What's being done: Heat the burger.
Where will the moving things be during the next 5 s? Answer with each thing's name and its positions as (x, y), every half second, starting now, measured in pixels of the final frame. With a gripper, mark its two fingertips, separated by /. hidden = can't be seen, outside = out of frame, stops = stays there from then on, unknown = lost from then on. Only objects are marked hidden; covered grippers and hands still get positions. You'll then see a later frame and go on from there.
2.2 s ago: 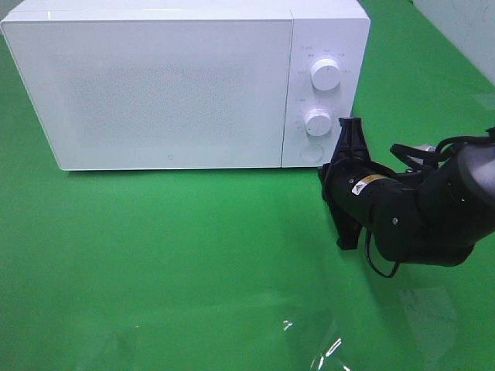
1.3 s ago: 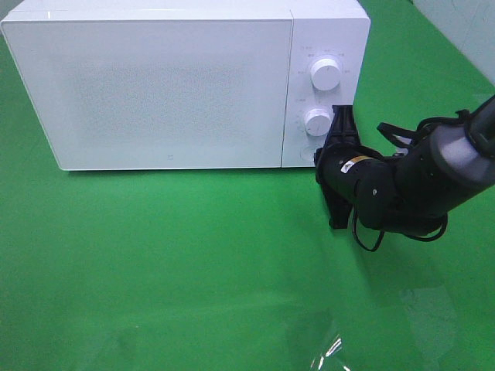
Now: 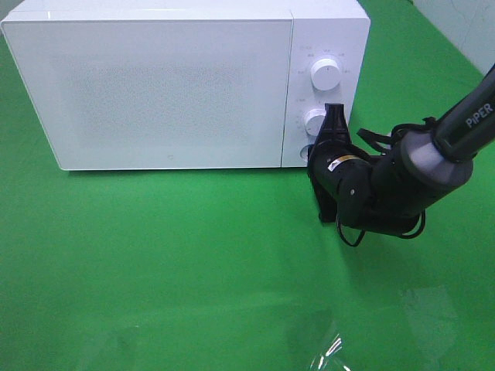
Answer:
white microwave door: (159, 94) (159, 94) (153, 112) (107, 157) (77, 174) stops
right gripper: (312, 149)/(312, 155) (311, 149)/(311, 155) (310, 148)/(310, 154) (310, 148)/(310, 154) (310, 148)/(310, 154) (309, 148)/(309, 154) (317, 152)/(317, 159) (322, 153)/(323, 160) (309, 154)/(310, 162) (279, 164)/(277, 178) (290, 190)/(290, 203)

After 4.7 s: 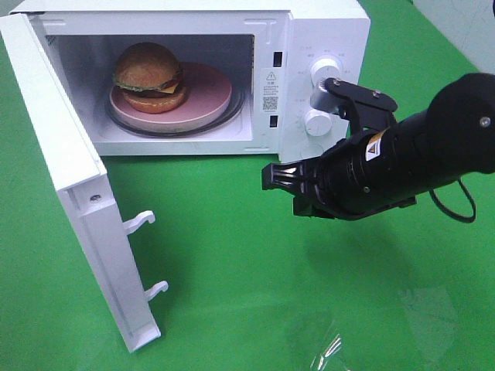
pink plate: (171, 97) (171, 97) (171, 97) (171, 97) (171, 97) (171, 97) (171, 97) (171, 97) (171, 97) (181, 98) (190, 103)
burger: (150, 78) (150, 78) (150, 78) (150, 78) (150, 78) (150, 78) (150, 78) (150, 78) (150, 78) (157, 77) (183, 77)
right gripper: (268, 169)/(265, 184) (305, 204)/(306, 216) (305, 206)/(308, 217) (280, 185)/(283, 197) (256, 165)/(258, 177) (231, 147)/(231, 166) (205, 132)/(205, 161) (179, 116)/(178, 156) (179, 116)/(176, 162) (188, 122)/(188, 132) (194, 126)/(194, 135)

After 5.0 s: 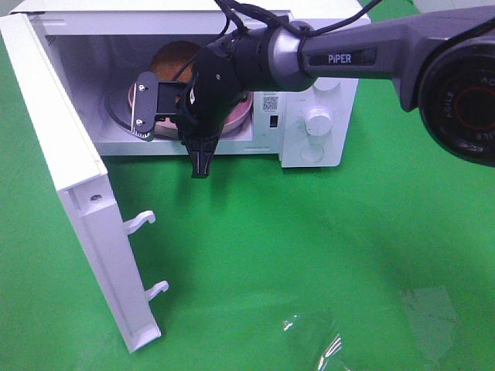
pink plate: (190, 103) (187, 114) (185, 124) (189, 131) (193, 138) (227, 145) (268, 153) (339, 160) (410, 166) (471, 179) (493, 219)
burger: (183, 77) (177, 88) (172, 98) (173, 105) (175, 112) (205, 116) (247, 118) (325, 125) (403, 132) (466, 138) hidden
right gripper: (194, 126)/(194, 135) (200, 138)/(200, 146) (208, 148)/(208, 156) (222, 153)/(222, 162) (236, 158)/(237, 167) (271, 169)/(271, 177) (318, 179)/(319, 189) (381, 186)/(382, 196) (444, 194)/(445, 203) (493, 207)/(493, 217) (493, 247)/(493, 256)

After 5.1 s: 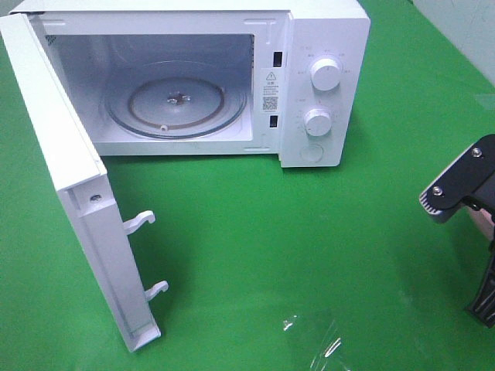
pink plate: (493, 226) (493, 258) (493, 277) (493, 273) stops
right gripper: (493, 255)/(493, 264) (484, 266)/(482, 274) (473, 271)/(470, 280) (467, 260)/(444, 272) (470, 272)/(424, 267) outside outside outside outside outside outside

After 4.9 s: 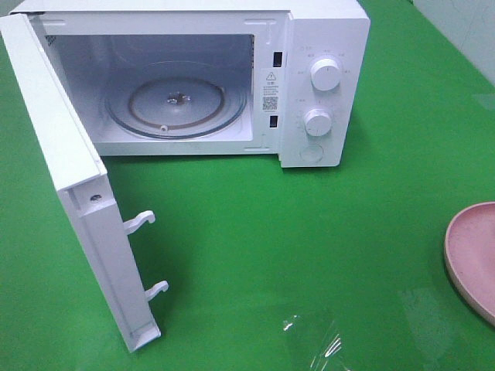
white microwave door: (77, 174) (77, 174) (77, 174) (77, 174) (77, 174) (77, 174) (108, 157) (135, 127) (158, 103) (158, 100) (159, 96)
left gripper: outside outside outside outside outside (10, 144)/(15, 177) (90, 168)/(104, 209) (147, 131)/(168, 162) (199, 102)/(224, 125) (228, 106)/(245, 122) (258, 110)/(266, 119)

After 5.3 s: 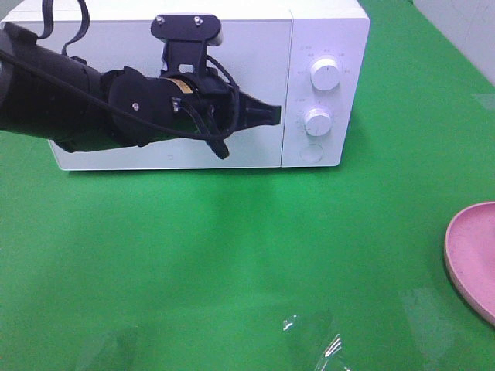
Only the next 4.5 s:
left gripper: (275, 113)/(278, 117) (293, 220)/(289, 231) (250, 247)/(244, 260) (119, 204)/(112, 216) outside outside outside outside outside outside

